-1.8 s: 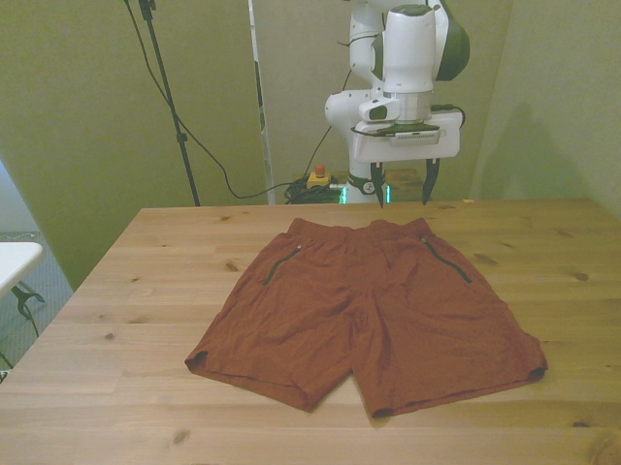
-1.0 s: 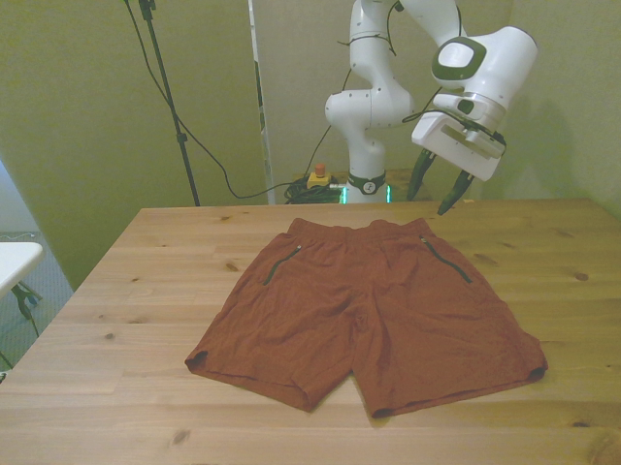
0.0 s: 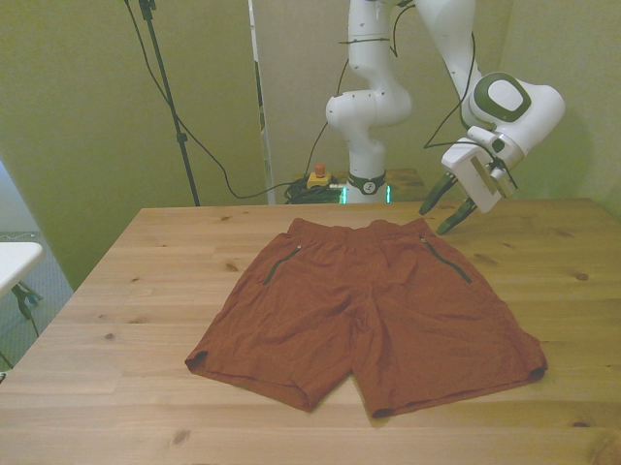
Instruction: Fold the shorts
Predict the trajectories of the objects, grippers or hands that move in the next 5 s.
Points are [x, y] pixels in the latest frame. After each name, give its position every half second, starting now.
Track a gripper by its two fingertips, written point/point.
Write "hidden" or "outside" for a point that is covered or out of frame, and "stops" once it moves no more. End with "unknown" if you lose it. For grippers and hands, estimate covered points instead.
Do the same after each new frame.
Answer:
rust-brown shorts: [367, 320] [367, 320] [367, 320] [367, 320] [367, 319] [368, 317] [362, 310] [353, 306] [340, 302] [331, 304] [327, 305]
gripper: [426, 211]/[442, 228] [409, 216]/[426, 233] [412, 221]/[427, 236] [418, 229]/[426, 236] [425, 232]/[426, 232] [411, 213]/[411, 213] [381, 192]/[381, 192] [342, 195]/[342, 195] [324, 182]/[324, 182] [300, 209]/[300, 209] [294, 220]/[296, 219]

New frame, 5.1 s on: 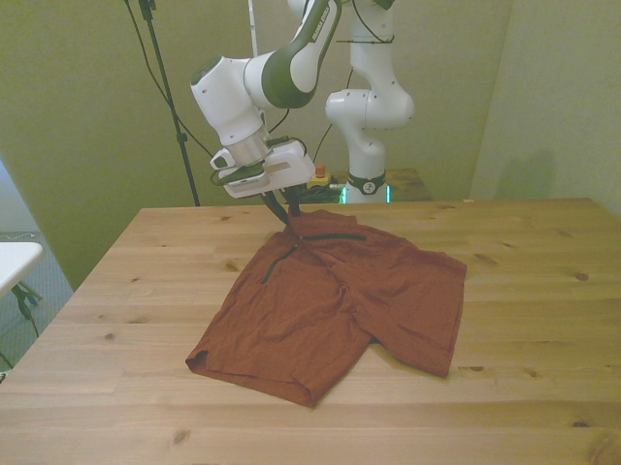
gripper: [290, 221]/[295, 220] [268, 218]/[286, 218] [297, 163]/[334, 175] [350, 209]/[374, 221] [385, 226]/[398, 239] [390, 239]/[404, 251] [407, 252]/[421, 263] [413, 255]/[427, 267] [423, 263]/[431, 269] [428, 268]/[431, 271] [418, 274]/[418, 274]

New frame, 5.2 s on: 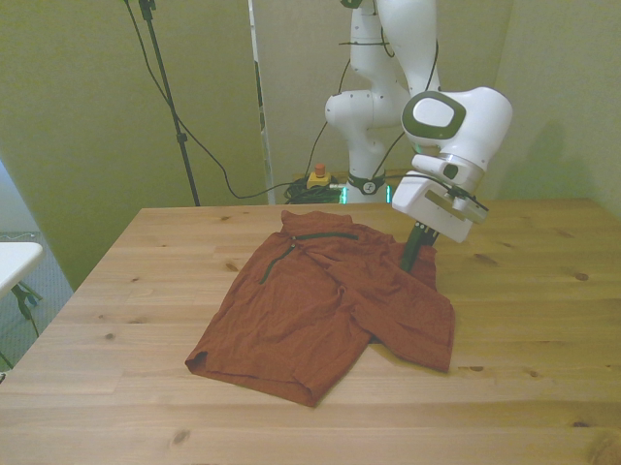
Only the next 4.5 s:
rust-brown shorts: [318, 306] [303, 311] [290, 313] [278, 312] [266, 312] [262, 313] stops
gripper: [404, 271]/[404, 271] [339, 255]/[339, 255] [286, 254]/[286, 254] [230, 246]/[230, 246] [174, 230]/[174, 230] [163, 276]/[163, 276] [150, 283]/[163, 288] [126, 285]/[158, 296] [174, 251]/[218, 255] [308, 209]/[349, 199]

